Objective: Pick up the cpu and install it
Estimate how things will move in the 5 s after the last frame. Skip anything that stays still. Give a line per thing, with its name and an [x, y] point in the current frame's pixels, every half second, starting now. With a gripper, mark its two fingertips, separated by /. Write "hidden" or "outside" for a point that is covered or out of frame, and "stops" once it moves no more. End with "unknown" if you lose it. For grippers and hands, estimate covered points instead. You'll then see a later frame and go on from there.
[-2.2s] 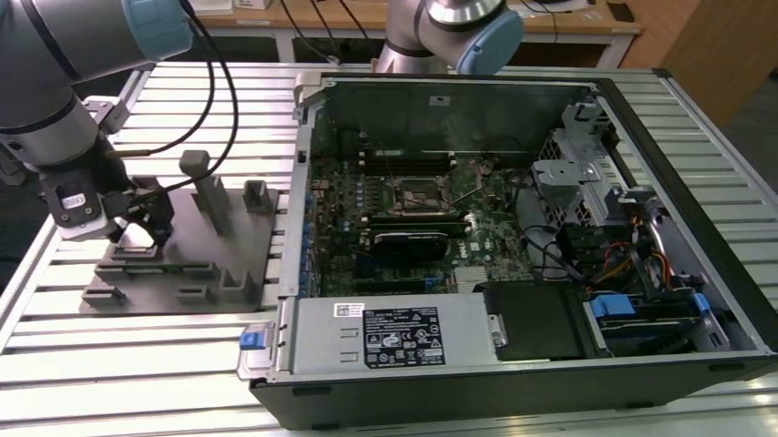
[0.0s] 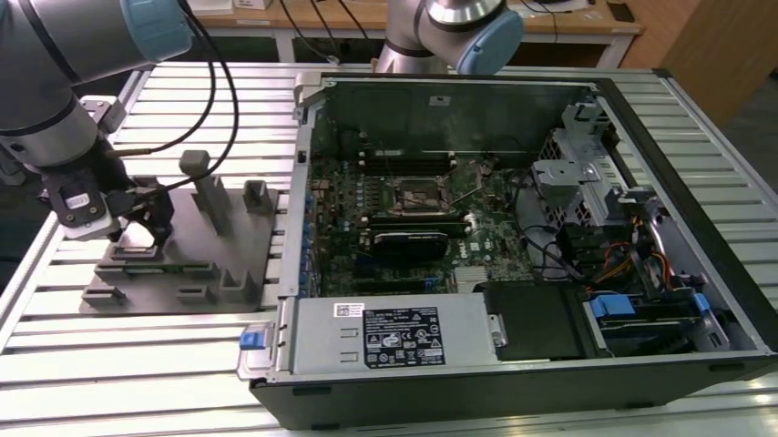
silver square CPU: [139, 238] [139, 238] [139, 238] [139, 238] [139, 238] [137, 236] [134, 232] [129, 225] stops
gripper: [166, 242]/[125, 241] [166, 242]/[125, 241] [163, 243]/[129, 242] [162, 243]/[130, 242] [162, 243]/[130, 242] [161, 242]/[129, 241] [158, 238]/[126, 237] [155, 232]/[122, 231] [151, 228]/[118, 227] stops

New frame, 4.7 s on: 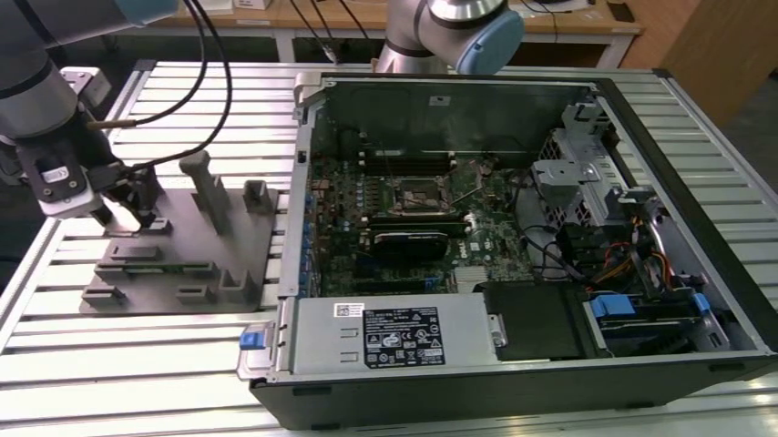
silver square CPU: [125, 220] [126, 220] [127, 220] [129, 221] [128, 221] [128, 220] [125, 217] [121, 211] [117, 206] [113, 201] [108, 198]
gripper: [151, 227]/[118, 227] [152, 227]/[117, 227] [152, 227]/[117, 227] [153, 227]/[119, 228] [156, 230]/[122, 231] [155, 229]/[121, 229] [151, 224]/[117, 224] [148, 218]/[112, 218] [144, 214]/[108, 214] [141, 209]/[105, 209] [139, 205]/[102, 206]

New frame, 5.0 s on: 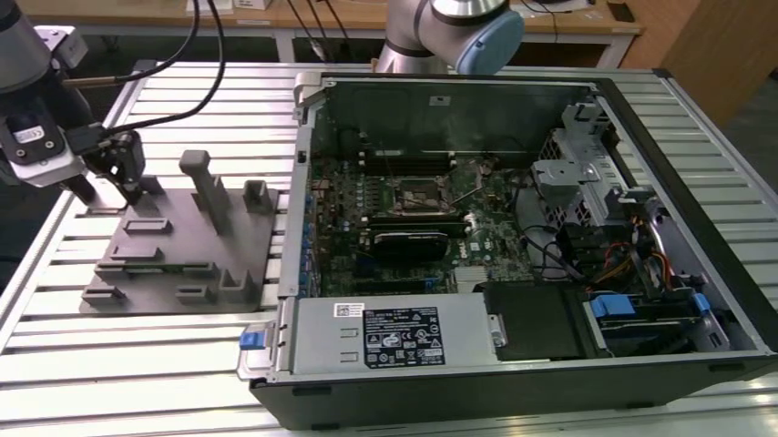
silver square CPU: [108, 198] [105, 194] [102, 189] [99, 184] [96, 180] [92, 175] [88, 171] [83, 165] [78, 158] [72, 151] [67, 143]
gripper: [139, 205]/[102, 206] [137, 202]/[99, 202] [134, 198]/[96, 198] [131, 194]/[93, 194] [128, 189]/[89, 190] [125, 185]/[85, 185] [122, 180]/[82, 180] [119, 176]/[78, 176] [114, 169]/[72, 169] [108, 160]/[66, 160] [103, 153]/[60, 153]

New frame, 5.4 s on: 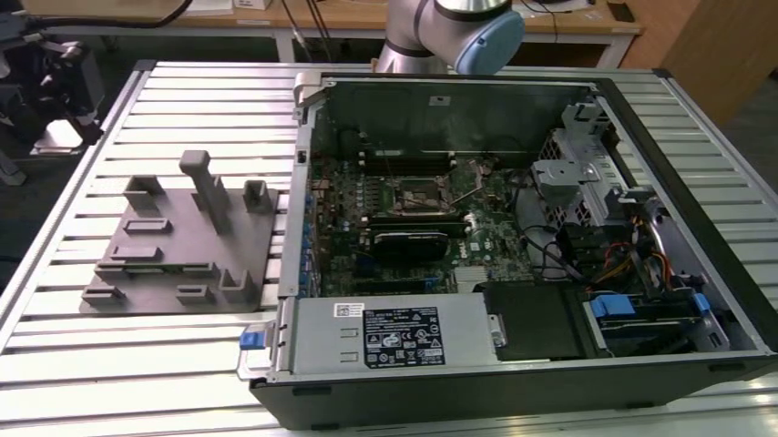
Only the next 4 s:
silver square CPU: [62, 137] [57, 131] [51, 125] [46, 119] [40, 113] [45, 113] [51, 113] [56, 113] [61, 113]
gripper: [100, 148]/[56, 148] [94, 139]/[49, 139] [87, 130]/[41, 130] [85, 126]/[38, 126] [85, 125]/[38, 125] [88, 125]/[42, 125] [94, 125]/[47, 125] [98, 125]/[52, 125] [103, 125]/[57, 125]

